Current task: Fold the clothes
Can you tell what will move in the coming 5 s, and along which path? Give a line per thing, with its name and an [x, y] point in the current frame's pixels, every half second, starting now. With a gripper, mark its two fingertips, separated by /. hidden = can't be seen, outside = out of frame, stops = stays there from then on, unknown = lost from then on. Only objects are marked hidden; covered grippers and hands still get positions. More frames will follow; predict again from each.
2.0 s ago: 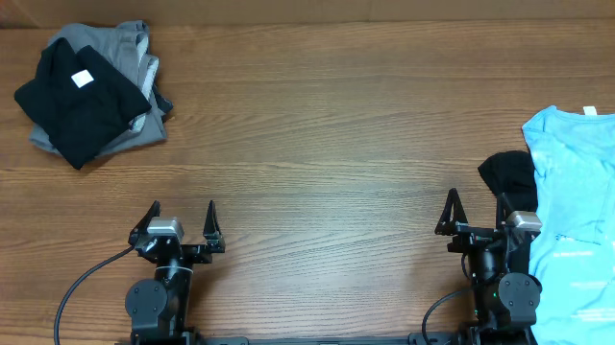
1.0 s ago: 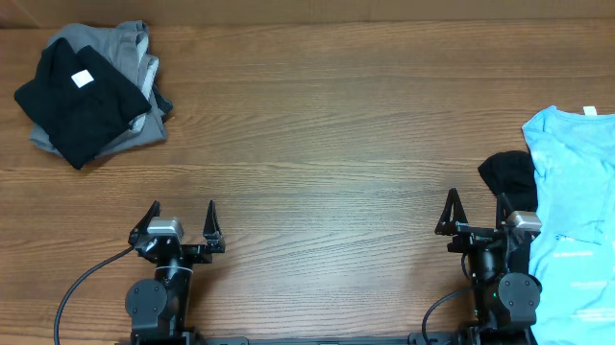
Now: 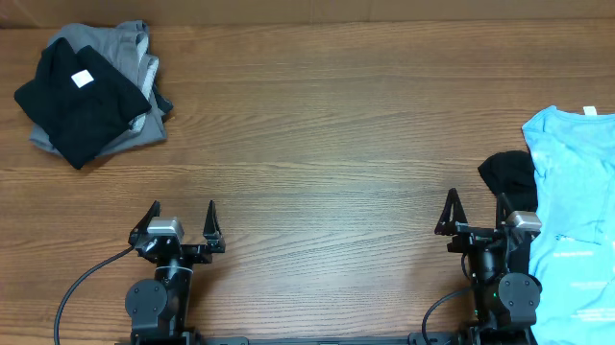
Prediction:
light blue t-shirt: [582, 228] [582, 228] [582, 228] [582, 228] [582, 228] [582, 228] [582, 228] [586, 227] [590, 217] [559, 172] [444, 192]
robot's left gripper: [159, 203]/[210, 203] [171, 190]/[222, 200] [153, 166]/[213, 177] [159, 140]/[213, 139] [158, 135]/[212, 132] [157, 135]/[211, 132] [157, 135]/[211, 132] [157, 135]/[211, 132] [157, 135]/[211, 132] [157, 137]/[211, 133] [95, 119]/[166, 114]
robot's right gripper: [451, 192]/[498, 196] [421, 205]/[465, 188] [419, 188]/[462, 174] [421, 121]/[462, 128] [478, 101]/[515, 124] [555, 112]/[571, 150] [539, 133]/[553, 165] [553, 144]/[553, 144] [578, 116]/[578, 116] [501, 56]/[502, 56] [293, 126]/[316, 123]

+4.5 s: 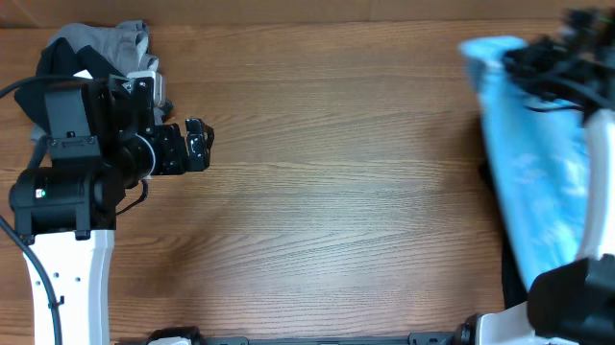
light blue t-shirt: [559, 172] [444, 192] [438, 191] [436, 191] [436, 191] [400, 189] [355, 188] [349, 190] [344, 191] [340, 193] [323, 189]
robot's left gripper: [157, 137]/[211, 133] [95, 119]/[166, 114] [167, 121]/[227, 124] [246, 143]/[290, 147] [265, 149]/[284, 150] [268, 152]/[269, 152] [185, 169]/[186, 169] [144, 116]/[184, 109] [227, 89]/[256, 93] [255, 105]/[261, 106] [209, 107]/[209, 107]
robot's right gripper: [501, 56]/[502, 56] [293, 126]/[316, 123] [414, 46]/[449, 55] [440, 62]/[480, 74] [440, 68]/[479, 81] [441, 70]/[480, 82] [456, 74]/[498, 89] [460, 74]/[504, 92] [457, 82]/[501, 100] [455, 97]/[499, 116] [452, 104]/[496, 123]

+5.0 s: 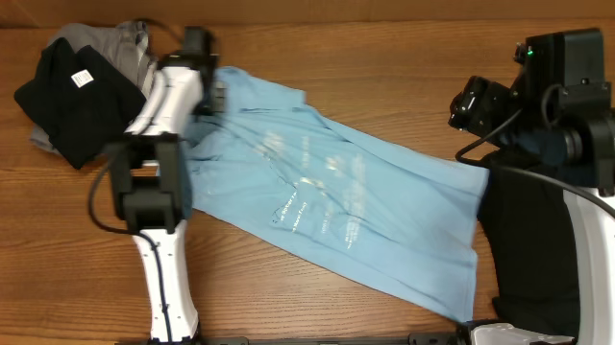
light blue t-shirt: [323, 189] [307, 181] [306, 180] [306, 180] [307, 177] [310, 172] stops
robot's left gripper: [209, 107]/[209, 107] [174, 80]/[185, 79] [121, 44]/[159, 43] [133, 79]/[170, 78] [132, 79]/[171, 79] [128, 96]/[165, 96] [116, 125]/[179, 124] [176, 126]/[221, 129] [190, 134]/[227, 139] [216, 137]/[245, 142] [221, 145]/[231, 147]
robot's right gripper: [452, 104]/[496, 123] [428, 118]/[461, 134] [449, 137]/[474, 151] [438, 146]/[451, 153] [451, 89]/[455, 91] [452, 99]/[483, 122] [470, 88]/[505, 115] [426, 111]/[463, 129] [420, 120]/[460, 136] stops

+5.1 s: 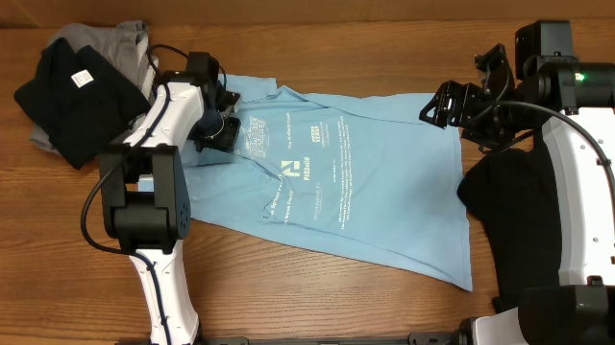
robot's left gripper: [218, 145]/[231, 148] [200, 146]/[220, 149] [169, 136]/[194, 139] [134, 161]/[166, 158] [144, 213]/[177, 201] [169, 223]/[178, 219] [162, 244]/[166, 242] [153, 210]/[183, 195] [163, 212]/[173, 207] [166, 235]/[166, 235] [139, 233]/[160, 223]
robot's right gripper: [421, 116]/[461, 132] [422, 116]/[461, 132] [476, 134]/[507, 161] [437, 177]/[451, 188] [424, 166]/[439, 179] [419, 163]/[434, 174] [420, 157]/[436, 167] [421, 159]/[432, 167] [423, 160]/[434, 167] [435, 161]/[441, 165] [431, 149]/[444, 160]

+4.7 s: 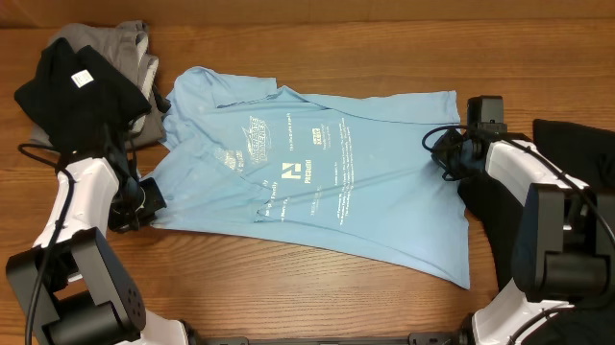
robot's left gripper: [151, 223]/[151, 222] [138, 236]/[166, 222] [174, 165]/[202, 161] [196, 161]/[222, 164] [203, 160]/[222, 162] [208, 163]/[217, 164] [196, 155]/[218, 157] [200, 154]/[219, 156] [206, 156]/[218, 157] [210, 162]/[218, 163] [208, 159]/[212, 159]
robot's right gripper: [437, 158]/[442, 162] [431, 157]/[449, 170] [436, 132]/[458, 146] [431, 143]/[454, 157] stops

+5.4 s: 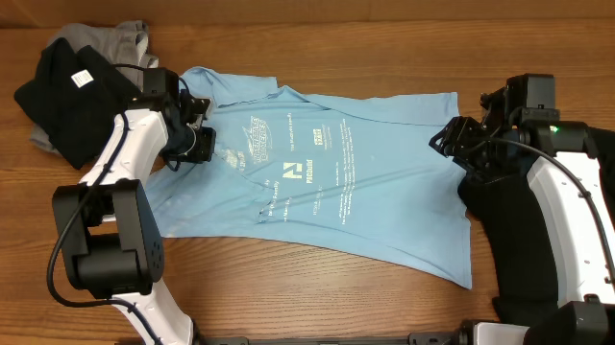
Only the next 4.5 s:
light blue t-shirt: [307, 172] [307, 172] [307, 172] [307, 172] [307, 172] [307, 172] [307, 167] [305, 160] [302, 157] [300, 158]
robot's left gripper: [208, 154]/[208, 154] [189, 170]/[189, 170] [167, 170]/[167, 170] [159, 177]/[160, 177] [159, 177]/[159, 177] [159, 177]/[159, 177] [148, 171]/[148, 171] [124, 176]/[124, 176] [114, 178]/[114, 178] [95, 181]/[128, 174]
robot's right gripper: [431, 143]/[453, 157] [442, 147]/[466, 165] [475, 201]/[493, 221] [449, 260]/[466, 281] [447, 271]/[460, 290] [448, 276]/[456, 289] [457, 265]/[457, 265] [461, 207]/[462, 207] [460, 176]/[460, 176] [437, 150]/[459, 173]

